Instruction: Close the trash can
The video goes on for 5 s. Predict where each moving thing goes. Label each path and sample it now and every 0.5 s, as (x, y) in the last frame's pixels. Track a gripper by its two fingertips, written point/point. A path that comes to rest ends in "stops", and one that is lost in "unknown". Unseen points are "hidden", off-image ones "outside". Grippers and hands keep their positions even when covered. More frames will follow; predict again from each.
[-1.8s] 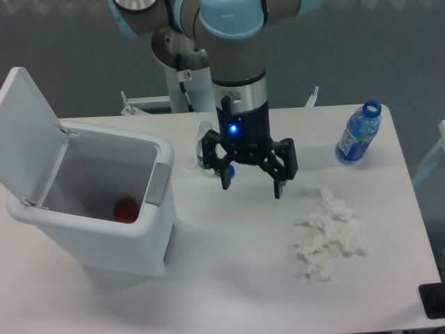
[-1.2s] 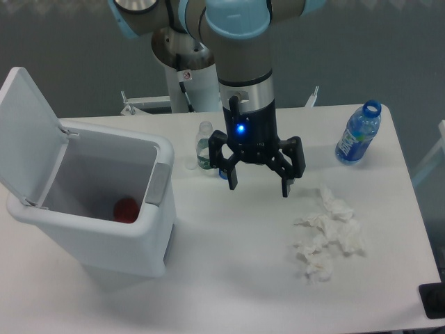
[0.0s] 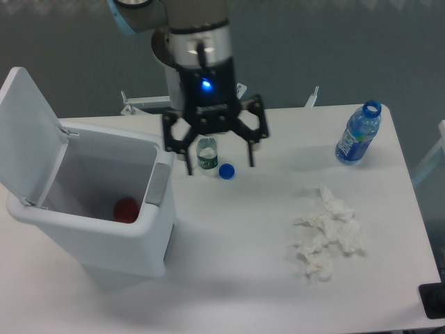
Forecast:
gripper: (251, 163)/(194, 171) (180, 150)/(119, 156) (137, 122)/(70, 119) (89, 100)/(19, 89) (37, 78)/outside outside outside outside outside outside outside

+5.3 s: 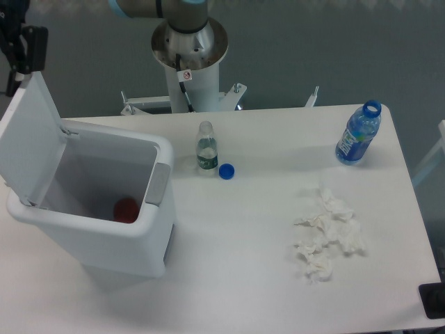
white trash can lid: (32, 139) (46, 144) (60, 149) (67, 153) (73, 156) (81, 162) (86, 166) (89, 169) (90, 171) stops
gripper: (9, 95)/outside (41, 108)/outside (75, 115)/(19, 99) (88, 119)/(32, 106) (97, 130)/(43, 118) (123, 145)/(69, 135) (127, 154)/(75, 143) (130, 164)/(79, 153) (139, 167)/(88, 157) (138, 167)/(88, 157) (140, 173)/(90, 162)

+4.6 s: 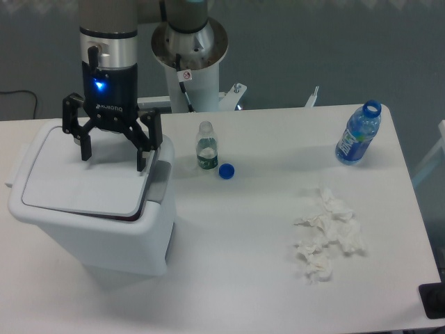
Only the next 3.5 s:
gripper: (139, 168)/(88, 158) (140, 173)/(90, 163) (141, 176)/(91, 166) (142, 178)/(92, 168) (142, 180)/(93, 170) (139, 177)/(89, 167) (188, 165)/(134, 160) (282, 157)/(232, 150)

